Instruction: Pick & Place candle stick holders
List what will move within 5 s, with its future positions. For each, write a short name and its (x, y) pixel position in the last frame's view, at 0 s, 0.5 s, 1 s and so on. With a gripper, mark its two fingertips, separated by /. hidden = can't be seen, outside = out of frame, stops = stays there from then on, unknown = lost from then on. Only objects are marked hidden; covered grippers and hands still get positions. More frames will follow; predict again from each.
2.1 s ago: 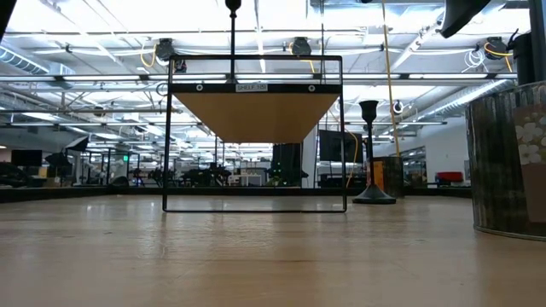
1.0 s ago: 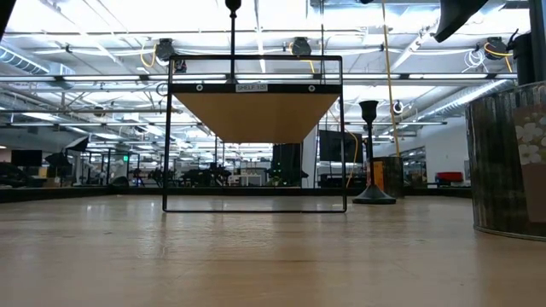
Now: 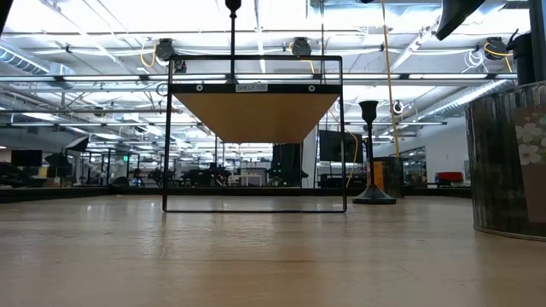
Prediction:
black candlestick holder: (457, 13) (461, 14) (399, 1) (343, 1) (309, 5) (303, 19) (300, 27) (291, 38) (287, 43) stops
robot's left gripper: outside outside outside outside outside outside (146, 7)/outside (155, 24)/(159, 6) (162, 29)/(165, 12) stops
robot's right gripper: outside outside outside outside outside outside outside (272, 5)/(273, 7) (268, 10)/(269, 13) (275, 20)/(276, 23) (274, 13)/(275, 18)

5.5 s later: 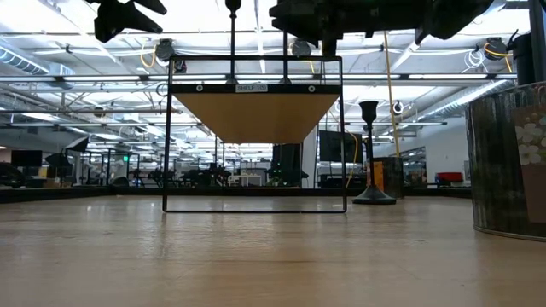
robot's left gripper: (163, 31)/(165, 14) (163, 31)/(165, 14) (163, 30)/(165, 13) (168, 39)/(170, 21) (176, 53)/(177, 36) (165, 61)/(162, 44) (144, 64)/(138, 46) (138, 78)/(131, 61) (138, 84)/(133, 66) stops
robot's right gripper: (274, 12)/(276, 22) outside/(280, 13) outside/(283, 11) outside/(284, 1) outside outside/(356, 19) (356, 25)/(364, 42) (364, 59)/(379, 72) (367, 89)/(383, 99) (366, 100)/(382, 109) (367, 117)/(381, 122)

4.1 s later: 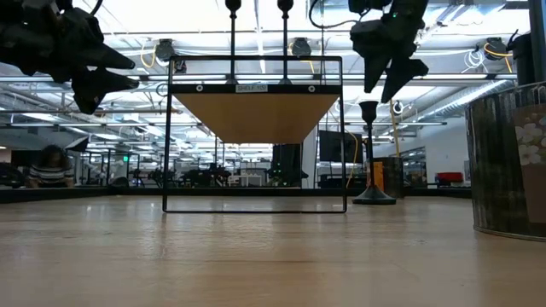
black candlestick holder: (372, 153) (372, 153) (372, 153) (374, 153) (386, 120) (385, 61) (340, 50) (296, 38) (288, 46) (280, 53) (276, 58)
robot's right gripper: (366, 91)/(382, 100) (366, 104)/(382, 112) (369, 118)/(379, 122) (377, 119)/(378, 119) (387, 79)/(388, 80) (394, 25)/(394, 26) (359, 1)/(360, 2) (321, 6)/(321, 6) (308, 13)/(308, 14) (306, 17)/(307, 18) (302, 21)/(302, 22)

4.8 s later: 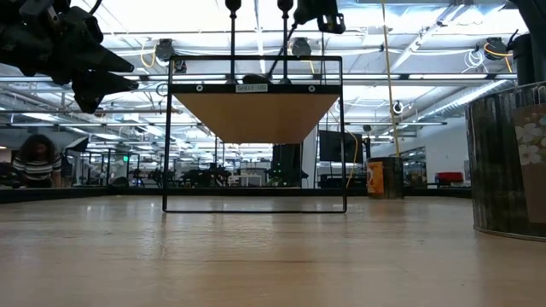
black candlestick holder: (276, 58) (276, 58) (276, 58) (276, 63) (271, 65) (271, 65) (272, 63) (275, 62) (263, 62) (258, 61) (258, 61)
robot's right gripper: (302, 22)/(303, 22) (302, 21)/(302, 22) (302, 20)/(302, 22) (296, 35)/(297, 38) (291, 32)/(292, 35) (290, 32)/(291, 34) (291, 27)/(292, 29) (293, 24)/(294, 27) (286, 17)/(286, 20) (281, 7)/(282, 10) (339, 28)/(340, 30)

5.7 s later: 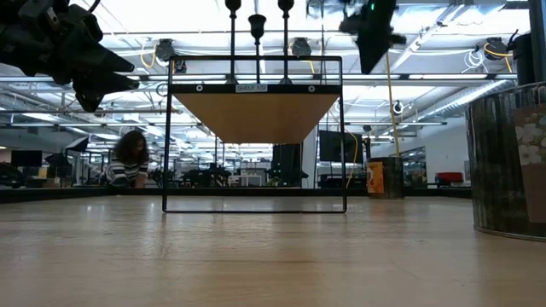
metal tin with orange label: (386, 177) (386, 177) (386, 177) (386, 177) (386, 177) (386, 177) (382, 177) (375, 177) (369, 153) (364, 113) (346, 62)
robot's right gripper: (366, 76)/(368, 76) (384, 130)/(396, 129) (382, 134)/(398, 135) (391, 152)/(409, 152) (387, 155)/(403, 156) (394, 169)/(412, 170) (390, 169)/(402, 170) (393, 168)/(393, 169) (387, 146)/(387, 146) (382, 105)/(382, 105) (363, 59)/(363, 59)

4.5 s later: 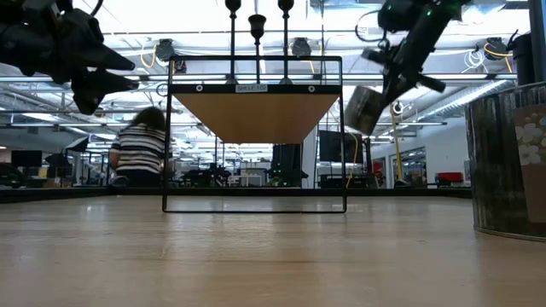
metal tin with orange label: (363, 110) (345, 59) (315, 48) (305, 52) (298, 58) (298, 58) (298, 58) (298, 58) (298, 59) (295, 62) (287, 63)
robot's left gripper: (139, 85)/(133, 68) (139, 81)/(136, 60) (149, 49)/(146, 32) (142, 20)/(141, 3) (143, 24)/(141, 0) (148, 44)/(151, 6) (165, 26)/(183, 6) (191, 19)/(206, 6) (239, 43)/(245, 26) (266, 54)/(268, 38) (276, 63)/(277, 48)
robot's right gripper: (381, 103)/(381, 103) (362, 56)/(362, 56) (334, 46)/(334, 46) (311, 57)/(311, 57) (315, 59)/(315, 59) (315, 60)/(315, 60) (315, 60)/(315, 60) (314, 59)/(314, 59) (314, 59)/(314, 59) (313, 66)/(313, 66) (301, 65)/(301, 65)

